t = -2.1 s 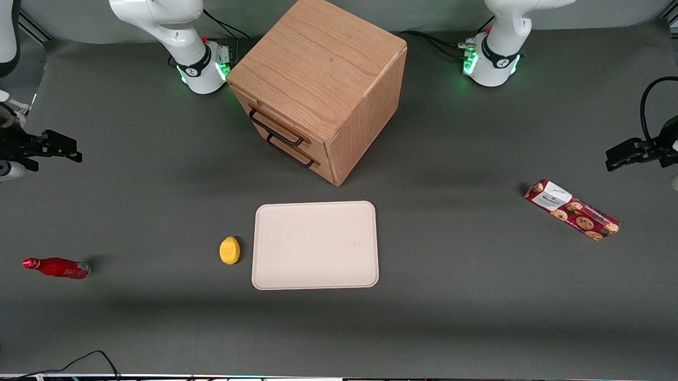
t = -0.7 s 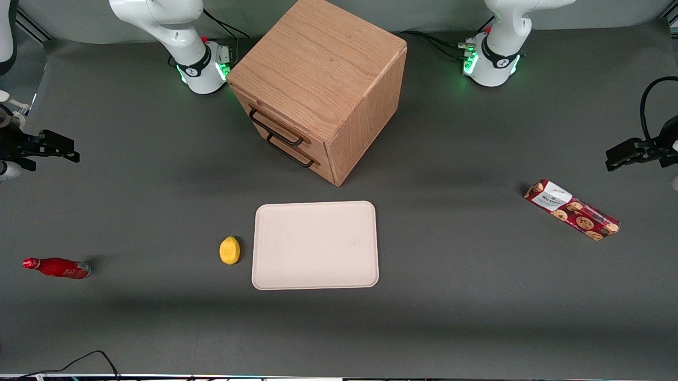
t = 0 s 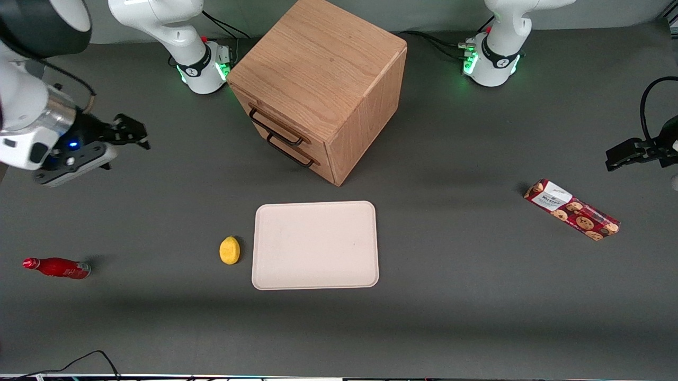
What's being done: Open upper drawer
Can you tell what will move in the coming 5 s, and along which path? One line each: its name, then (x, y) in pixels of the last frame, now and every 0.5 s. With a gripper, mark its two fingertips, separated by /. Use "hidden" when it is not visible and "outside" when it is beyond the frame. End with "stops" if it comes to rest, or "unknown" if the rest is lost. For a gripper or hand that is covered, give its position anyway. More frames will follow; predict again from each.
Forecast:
wooden upper drawer with black handle: (311, 93) (311, 93) (311, 93) (311, 93) (311, 93) (311, 93) (311, 93) (311, 93) (301, 107) (288, 124) (277, 136)
gripper: (110, 165)/(147, 147) (169, 151)/(203, 127) (204, 143)/(235, 116) (219, 143)/(247, 116) (233, 151)/(255, 124) (249, 151)/(267, 122) (257, 153)/(272, 125) (260, 156)/(275, 128) (250, 171)/(264, 142) (239, 192)/(252, 163) (231, 209)/(243, 178)

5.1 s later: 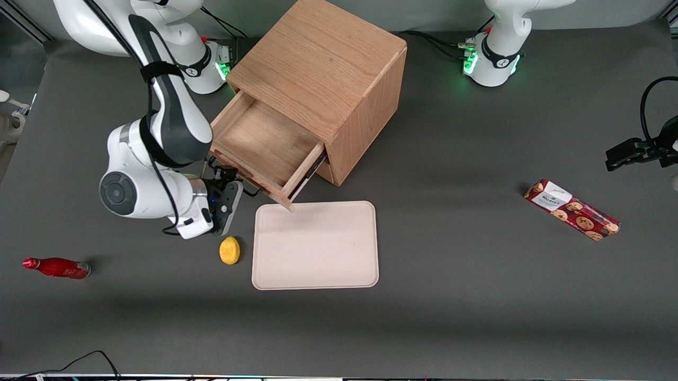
wooden upper drawer with black handle: (274, 139) (266, 148) (260, 154) (256, 160) stops
gripper: (228, 212)/(239, 181) (216, 222)/(227, 191) (208, 232)/(219, 201) (203, 238)/(213, 206) (202, 240)/(212, 208) (198, 241)/(209, 208) (171, 196)/(190, 162) (145, 157)/(184, 137) (98, 158)/(139, 153) (71, 158)/(108, 160) (66, 159)/(103, 160)

